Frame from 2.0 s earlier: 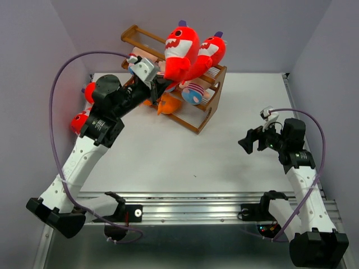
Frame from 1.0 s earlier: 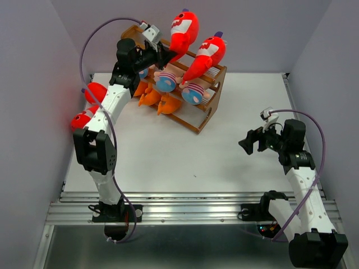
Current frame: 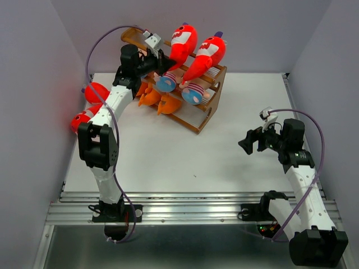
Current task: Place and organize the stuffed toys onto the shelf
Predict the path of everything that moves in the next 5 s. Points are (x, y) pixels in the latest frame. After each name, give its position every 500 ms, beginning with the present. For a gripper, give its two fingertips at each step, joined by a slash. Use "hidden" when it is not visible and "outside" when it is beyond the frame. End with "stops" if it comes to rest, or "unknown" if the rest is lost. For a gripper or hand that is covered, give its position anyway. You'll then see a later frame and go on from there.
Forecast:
red shark plush: (86, 119) (86, 119) (86, 119) (86, 119) (86, 119) (86, 119) (86, 119) (86, 119) (87, 117) (88, 115) (98, 119)
robot's left gripper: (175, 61)/(175, 61) (174, 62)/(177, 65) (171, 61)/(178, 67) (169, 58)/(180, 68) (166, 60)/(178, 71) (129, 72)/(150, 78) (102, 110)/(117, 98) (94, 116)/(103, 100) (83, 121)/(91, 106) (84, 123)/(88, 117) (95, 120)/(95, 120)

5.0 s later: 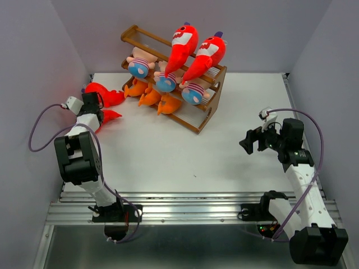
red shark plush: (98, 119) (113, 122) (145, 128) (168, 145) (187, 165) (203, 179) (212, 175) (222, 170) (224, 166) (228, 154) (232, 150)
robot's left gripper: (95, 120)/(95, 120) (109, 126)/(109, 126) (137, 131)/(137, 131) (157, 142)/(157, 142) (177, 163)/(177, 163) (194, 172)/(194, 172) (204, 168)/(204, 168) (215, 164)/(215, 164) (206, 150)/(211, 164) (188, 143)/(199, 157) (196, 158)/(206, 175)
robot's right gripper: (240, 142)/(255, 133) (240, 141)/(255, 133) (240, 141)/(255, 133) (240, 142)/(255, 132) (237, 150)/(249, 138) (236, 161)/(242, 142) (234, 168)/(234, 148) (229, 164)/(229, 153) (230, 156)/(230, 155) (238, 147)/(239, 146) (241, 144)/(242, 143)

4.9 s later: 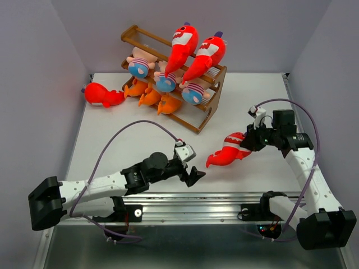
red shark plush: (232, 150) (231, 150) (231, 151) (231, 151) (232, 151) (230, 155) (211, 137) (186, 79) (159, 32) (154, 24) (158, 29)
robot's left gripper: (195, 155)/(205, 172) (198, 156)/(208, 175) (210, 154)/(218, 172) (217, 153)/(225, 171) (226, 154)/(232, 164) (229, 160)/(229, 160) (203, 148)/(203, 148) (177, 98)/(177, 98) (152, 42)/(152, 42) (150, 34)/(150, 34) (153, 40)/(153, 40)
robot's right gripper: (241, 144)/(242, 143) (240, 144)/(241, 144) (239, 146)/(240, 145) (239, 145)/(240, 145) (240, 145)/(241, 144) (239, 147)/(244, 144) (241, 139)/(257, 128) (235, 150)/(249, 140) (235, 148)/(249, 137) stops

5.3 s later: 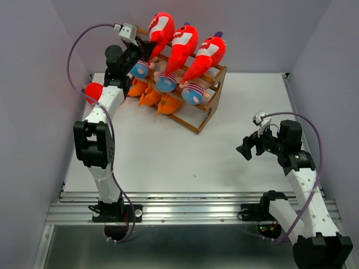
robot's left gripper: (154, 42)/(154, 42) (155, 47)/(155, 47) (151, 50)/(160, 52) (147, 48)/(160, 51) (132, 50)/(150, 54) (113, 83)/(133, 83) (105, 104)/(123, 97) (101, 110)/(118, 101) (98, 117)/(114, 105) stops

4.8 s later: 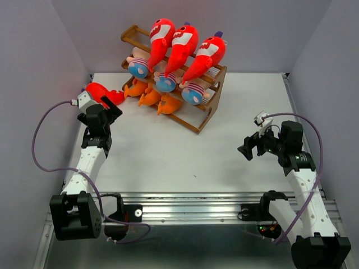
red shark plush: (103, 95) (103, 95) (103, 95) (103, 95) (103, 95) (103, 95) (103, 95) (104, 94) (104, 101) (108, 111) (137, 118)
robot's left gripper: (99, 117)/(114, 106) (99, 117)/(114, 106) (99, 117)/(114, 106) (99, 117)/(114, 106) (94, 120)/(107, 108) (95, 114)/(104, 100) (100, 108)/(108, 96) (105, 98)/(105, 97) (105, 110)/(105, 110) (106, 120)/(106, 120) (135, 129)/(135, 129)

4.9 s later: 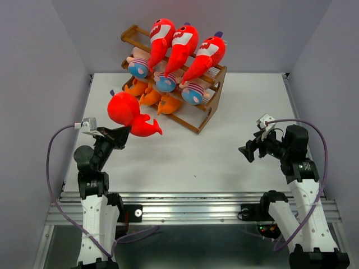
red shark plush: (131, 114) (161, 134) (185, 155) (211, 169) (217, 171) (218, 167) (220, 164) (224, 160) (225, 157) (227, 151) (227, 143)
robot's left gripper: (129, 126)/(129, 126) (156, 145)/(156, 145) (171, 160)/(171, 160) (201, 174)/(201, 174) (203, 173)/(203, 173) (206, 169)/(206, 169) (210, 166)/(210, 166) (216, 166)/(216, 166) (217, 163)/(217, 163) (203, 152)/(212, 166) (190, 154)/(201, 168)
robot's right gripper: (239, 147)/(253, 134) (239, 148)/(253, 134) (238, 145)/(251, 131) (242, 147)/(255, 131) (239, 155)/(249, 139) (238, 159)/(245, 141) (235, 157)/(241, 141) (233, 150)/(236, 143) (235, 146)/(235, 146) (238, 139)/(238, 139) (240, 130)/(240, 130)

